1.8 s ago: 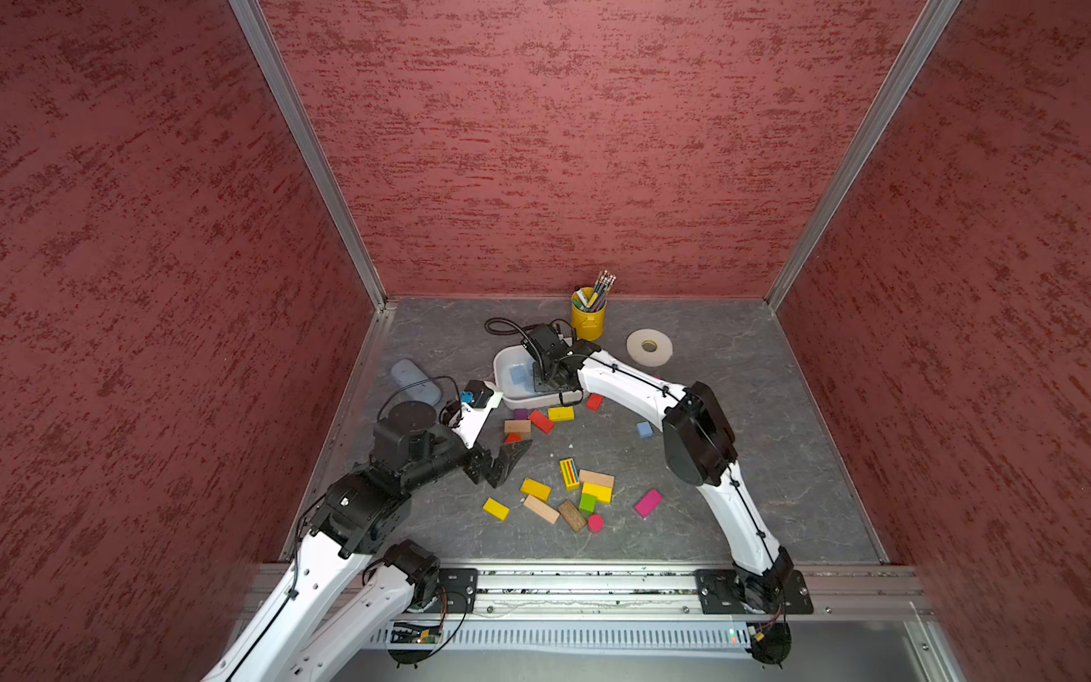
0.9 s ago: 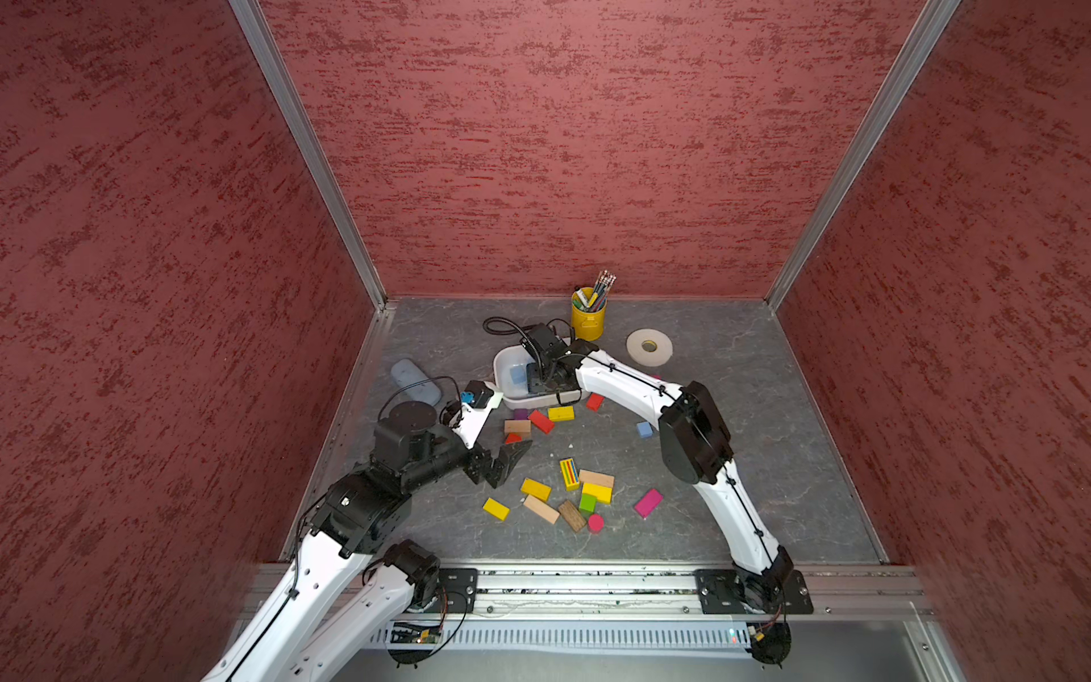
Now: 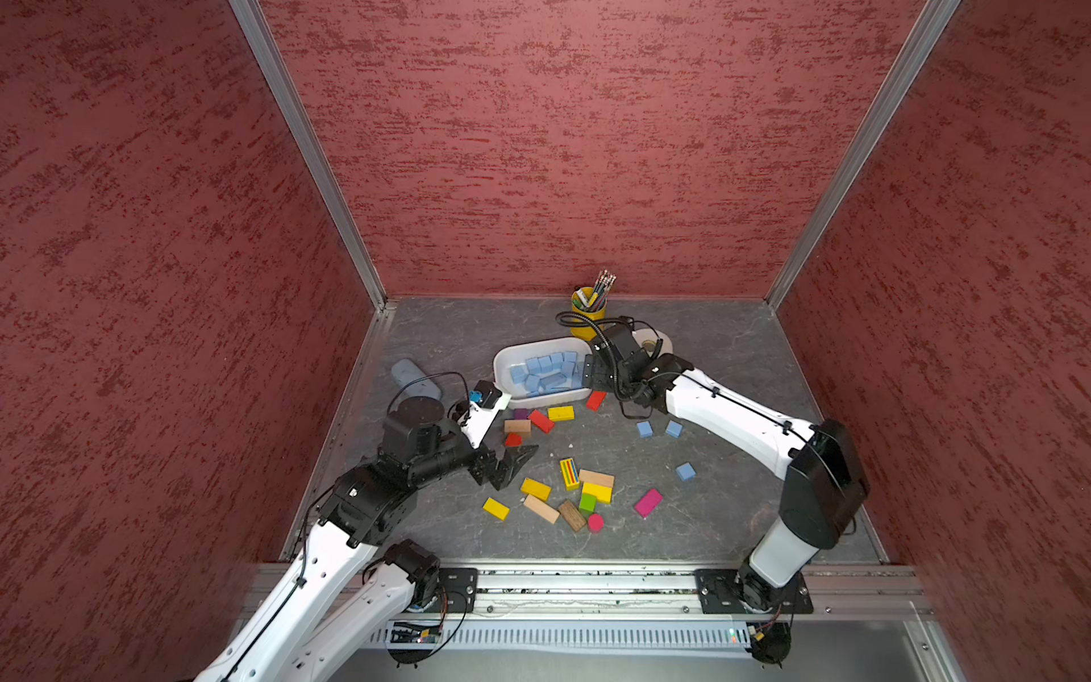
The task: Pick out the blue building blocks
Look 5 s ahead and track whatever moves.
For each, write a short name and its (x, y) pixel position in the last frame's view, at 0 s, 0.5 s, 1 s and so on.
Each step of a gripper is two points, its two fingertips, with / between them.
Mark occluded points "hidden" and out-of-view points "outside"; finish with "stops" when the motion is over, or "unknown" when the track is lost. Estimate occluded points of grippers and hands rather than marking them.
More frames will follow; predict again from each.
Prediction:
robot's right gripper: (588, 368)/(624, 372) (612, 394)/(648, 401) (630, 407)/(665, 413) (631, 417)/(659, 419) (633, 424)/(654, 424) (637, 426)/(649, 426) (637, 425)/(647, 426) (620, 391)/(630, 392) (595, 368)/(605, 369) (567, 363)/(577, 363) (551, 364)/(560, 364)

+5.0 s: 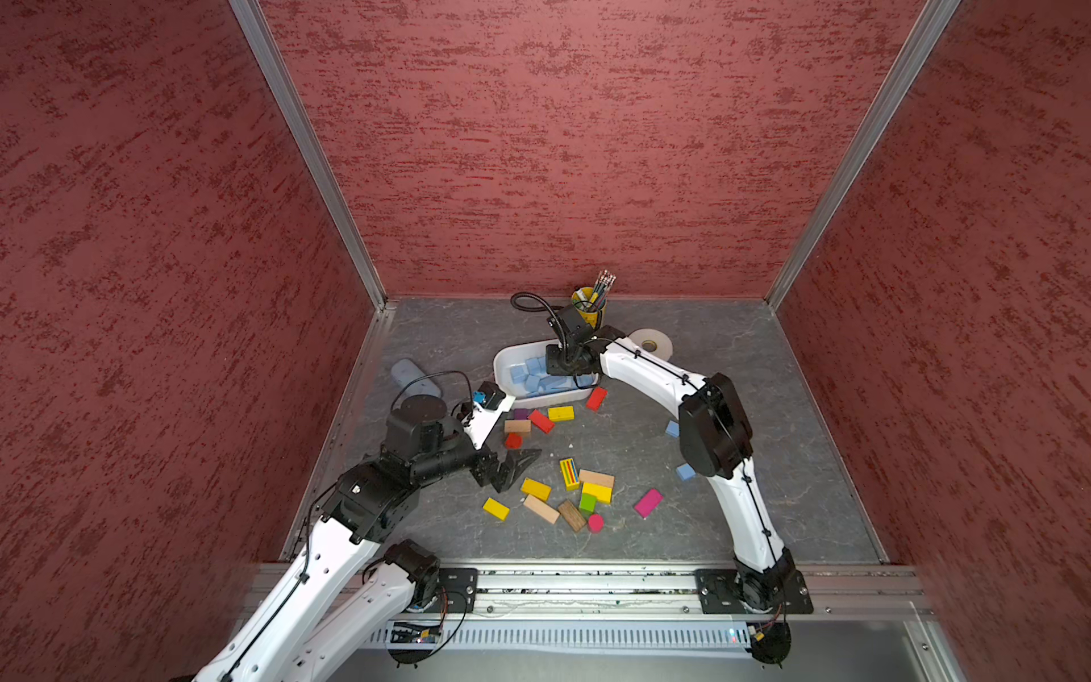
robot's right gripper: (551, 363)/(561, 363) (543, 367)/(562, 367) (543, 362)/(571, 361) (567, 357)/(605, 357) (593, 369)/(633, 371) (622, 385)/(659, 391) (648, 404)/(680, 414) (661, 414)/(688, 423) (665, 422)/(685, 429) stops

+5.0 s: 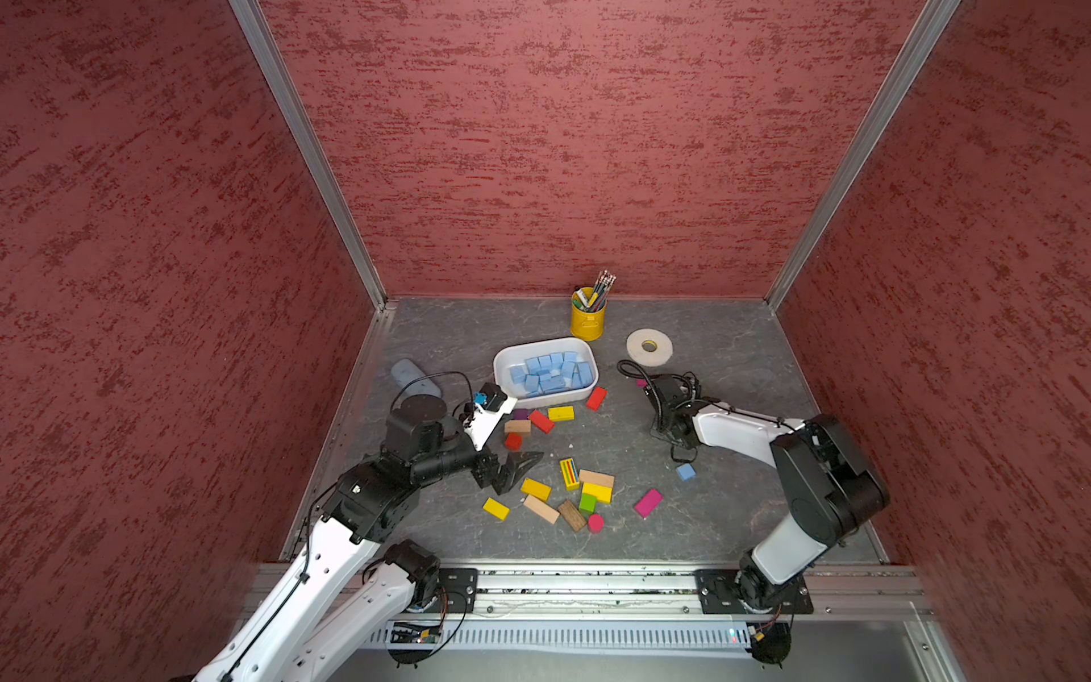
robot's left gripper: (512, 417)/(541, 455) (512, 417)/(541, 455) (512, 417)/(541, 455) (512, 416)/(541, 454) (512, 416)/(541, 454) (512, 416)/(541, 454) (512, 416)/(541, 454) (513, 417)/(542, 454) (567, 436)/(592, 483) (628, 447)/(652, 493) (672, 446)/(692, 493)
robot's right gripper: (667, 428)/(679, 432) (660, 419)/(671, 423) (630, 386)/(641, 390) (579, 365)/(589, 367) (541, 372)/(551, 373) (530, 378)/(549, 379) (551, 364)/(578, 364) (597, 387)/(632, 389) (639, 392)/(680, 397) (665, 387)/(707, 397) (700, 392)/(735, 414)

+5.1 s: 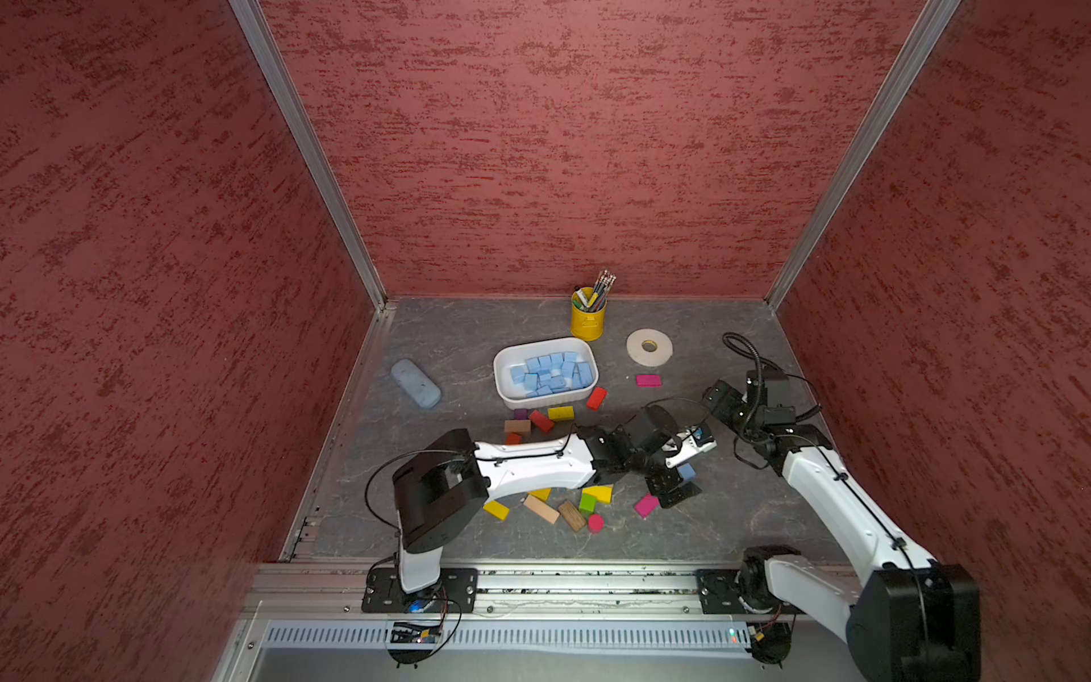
robot's left gripper: (678, 446)/(698, 492) (684, 455)/(701, 490) (685, 462)/(697, 485) (684, 468)/(693, 484) (683, 470)/(689, 482) (679, 442)/(687, 455) (632, 398)/(642, 409) (556, 364)/(568, 369) (525, 362)/(536, 364) (534, 361)/(544, 361) (539, 359)/(551, 359)
robot's right gripper: (704, 392)/(738, 415) (712, 386)/(744, 410) (714, 386)/(745, 410) (714, 386)/(746, 411) (714, 388)/(746, 412) (716, 386)/(748, 409) (707, 388)/(738, 409) (690, 388)/(716, 404) (678, 391)/(700, 403) (667, 395)/(688, 405) (646, 406)/(666, 409)

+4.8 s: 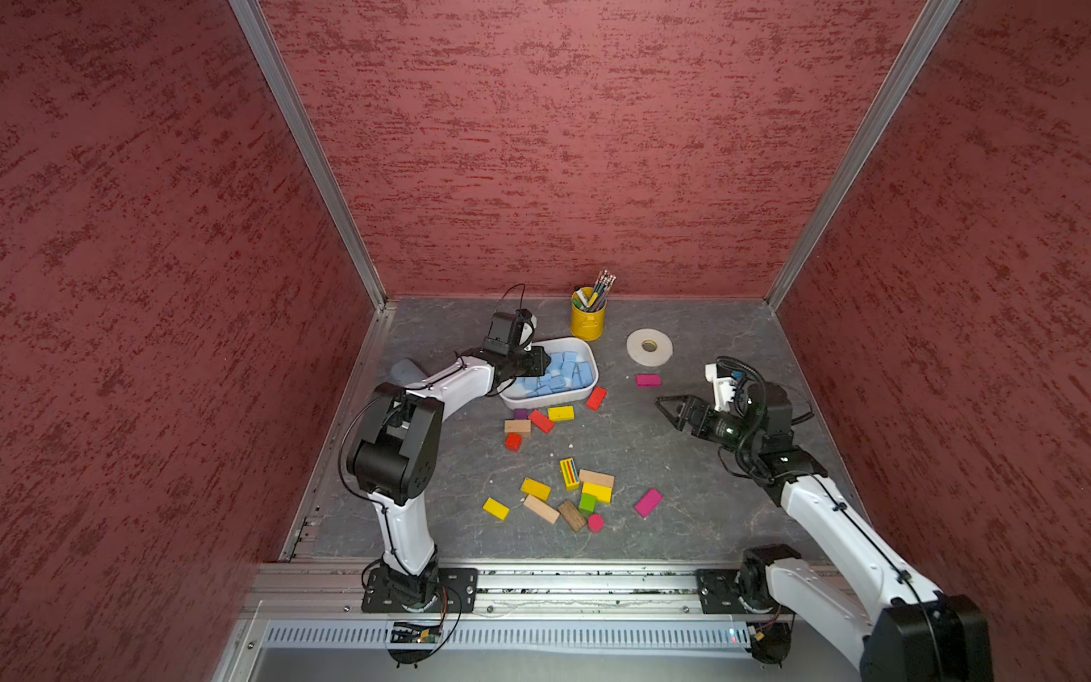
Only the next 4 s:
robot's left gripper: (538, 360)/(548, 359) (536, 360)/(558, 359) (529, 339)/(563, 345) (506, 363)/(550, 380) (452, 390)/(499, 395) (407, 393)/(453, 385) (409, 392)/(451, 385) (426, 378)/(466, 376) (429, 376)/(468, 376)
robot's right gripper: (655, 402)/(676, 407) (637, 412)/(657, 413) (631, 414)/(653, 414) (633, 403)/(656, 401) (661, 395)/(694, 393) (679, 384)/(723, 381) (687, 383)/(730, 380) (708, 382)/(750, 384) (711, 379)/(752, 382)

